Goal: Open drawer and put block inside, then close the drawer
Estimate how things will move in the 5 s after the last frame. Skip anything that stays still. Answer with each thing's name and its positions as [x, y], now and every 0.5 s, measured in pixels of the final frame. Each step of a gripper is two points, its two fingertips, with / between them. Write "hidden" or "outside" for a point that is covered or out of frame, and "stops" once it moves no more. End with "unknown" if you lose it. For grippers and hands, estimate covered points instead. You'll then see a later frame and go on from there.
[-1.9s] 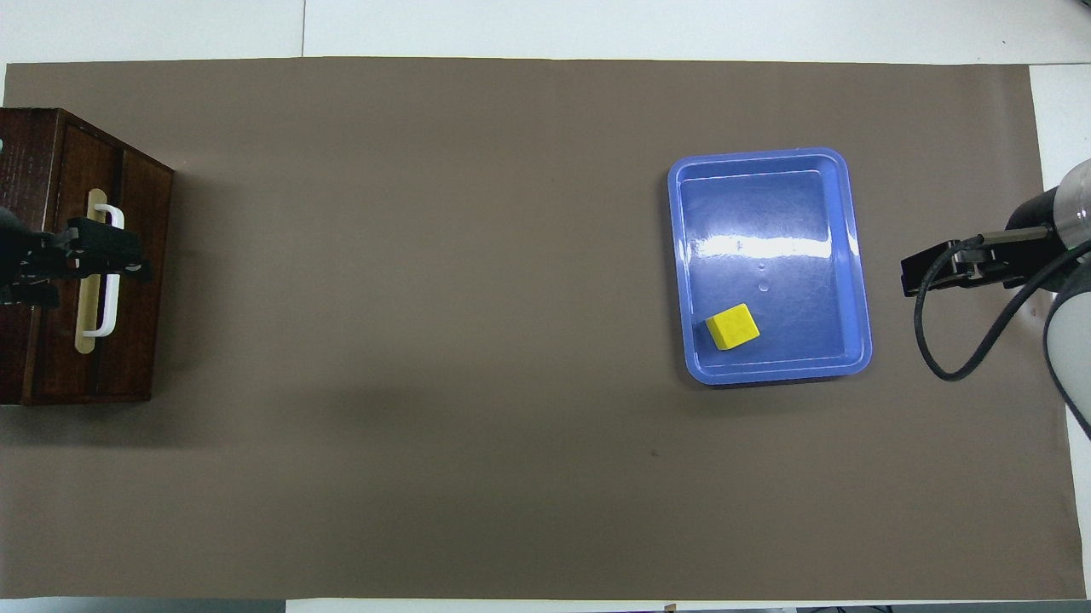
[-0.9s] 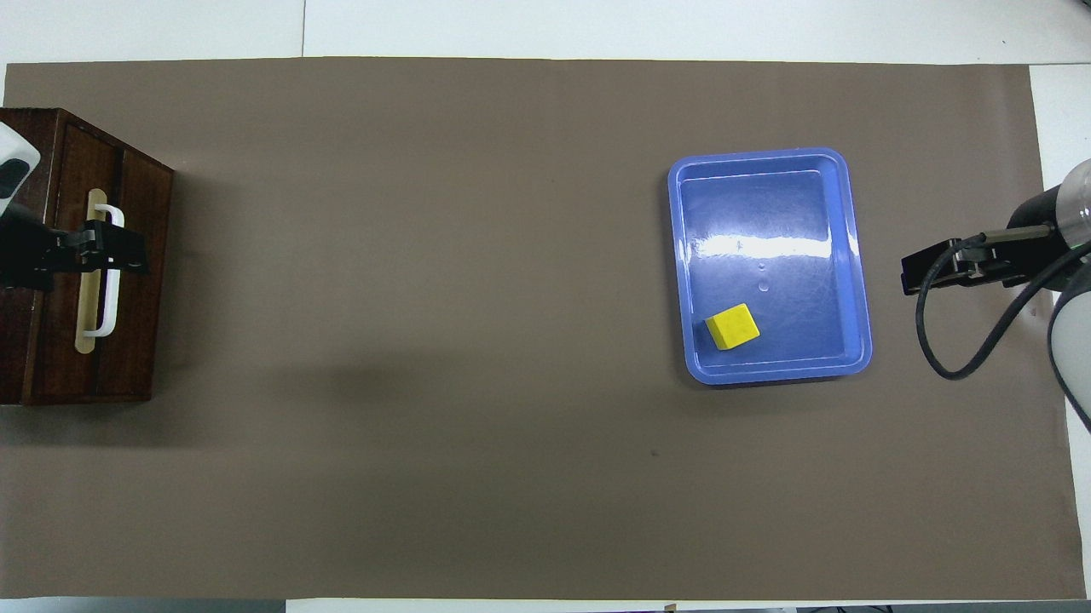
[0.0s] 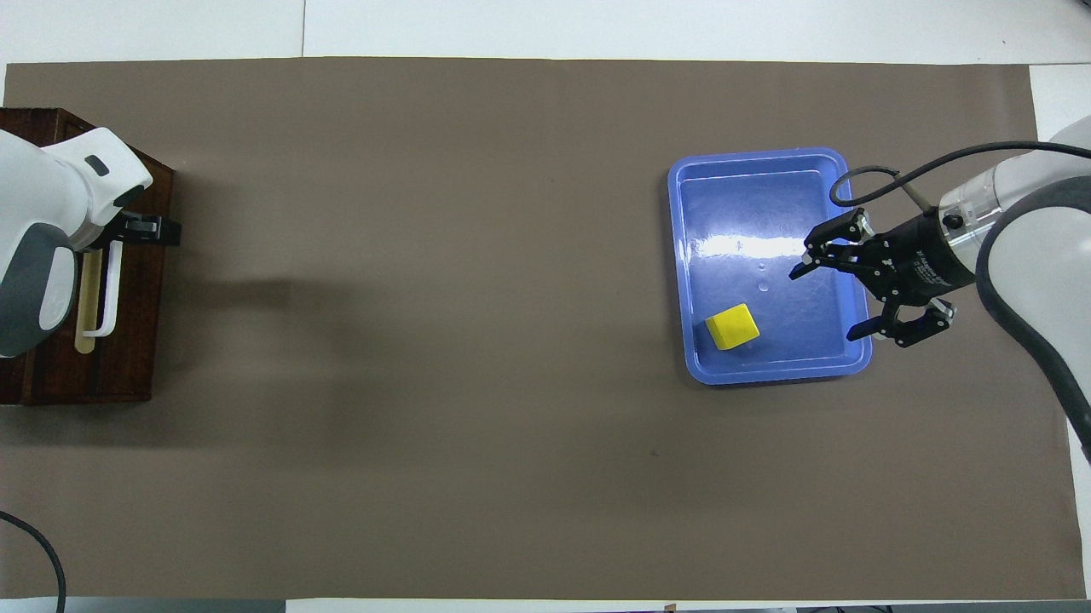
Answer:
yellow block: [733, 327] [733, 327] [733, 327] [733, 327] [733, 327] [733, 327] [733, 325] [726, 302] [648, 219] [540, 213] [531, 211]
wooden drawer with white handle: [78, 267] [78, 267] [78, 267] [105, 264] [129, 265] [140, 266] stops
robot's left gripper: [158, 233]/[77, 225] [161, 232]/[82, 222] [191, 247]/[117, 234] [277, 237]/[205, 230] [316, 242]/[246, 238] [297, 213]/[218, 232] [375, 214]/[333, 281] [388, 206]/[386, 280] [387, 202]/[391, 274] [456, 209]/[470, 277] [483, 183]/[499, 252]
robot's right gripper: [847, 331]/[794, 275] [804, 347]/[768, 290] [785, 346]/[750, 292] [771, 334]/[739, 280] [764, 341]/[731, 289] [758, 343]/[724, 291] [746, 338]/[725, 307] [748, 320]/[729, 289] [662, 241]/[651, 201] [542, 237]/[539, 195] [538, 235]/[536, 192]

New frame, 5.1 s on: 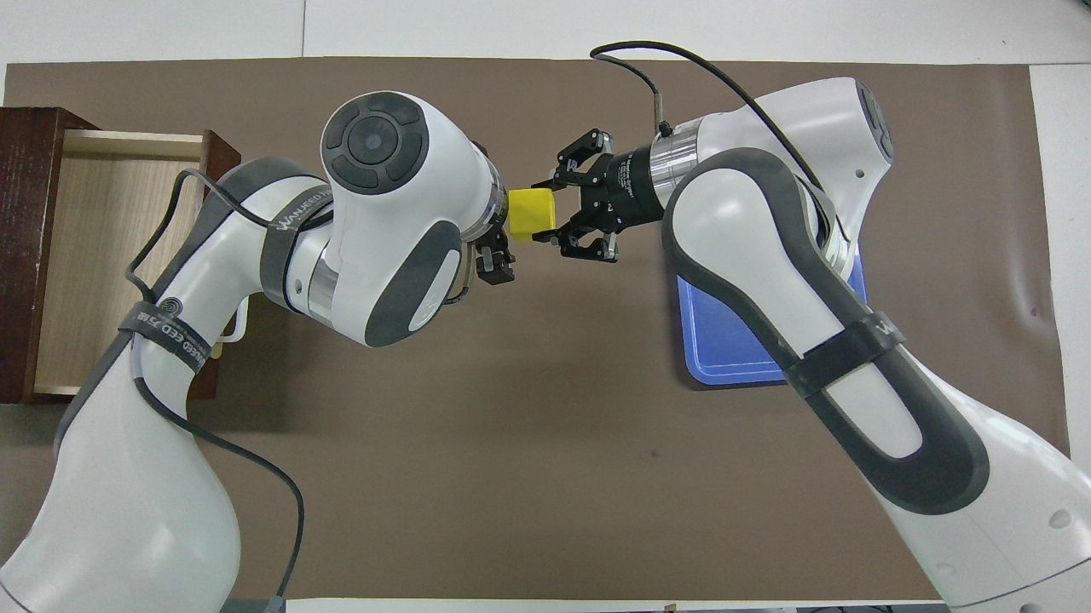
yellow block: [530, 211] [532, 211] [533, 211] [526, 216] [421, 209] [177, 212] [131, 256] [138, 271] hidden hidden hidden
wooden drawer with white handle: [140, 266] [140, 266] [140, 266] [140, 266] [140, 266] [140, 266] [140, 266] [140, 266] [132, 266] [106, 266] [78, 267]
robot's left gripper: [488, 184]/[504, 253] [506, 180]/[520, 251] [518, 193]/[526, 237] [518, 195]/[526, 238] [418, 191]/[417, 236] [127, 178]/[119, 226] [142, 240]/[139, 282] [157, 208]/[144, 282] [248, 238]/[228, 304] [146, 226]/[126, 294] [101, 227]/[73, 294]
robot's right gripper: [538, 235]/[536, 192] [537, 235]/[536, 192] [538, 235]/[536, 192] [538, 236]/[537, 190] [547, 245]/[546, 172] [549, 245]/[548, 171] [677, 276]/[643, 206] [833, 261]/[761, 237] [966, 272]/[873, 275] [981, 297]/[890, 303] [993, 301]/[904, 305]

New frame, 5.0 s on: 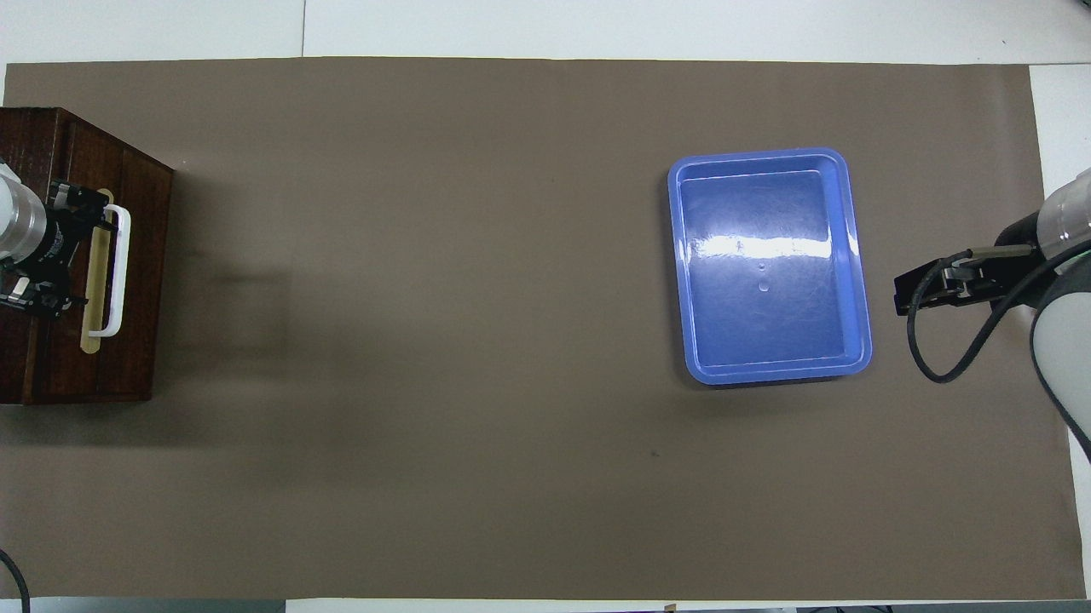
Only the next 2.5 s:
robot's left gripper: [101, 227]/[73, 294] [107, 223]/[70, 288] [123, 250]/[49, 303] [182, 283]/[95, 305] [176, 281]/[87, 301] [170, 282]/[81, 302]

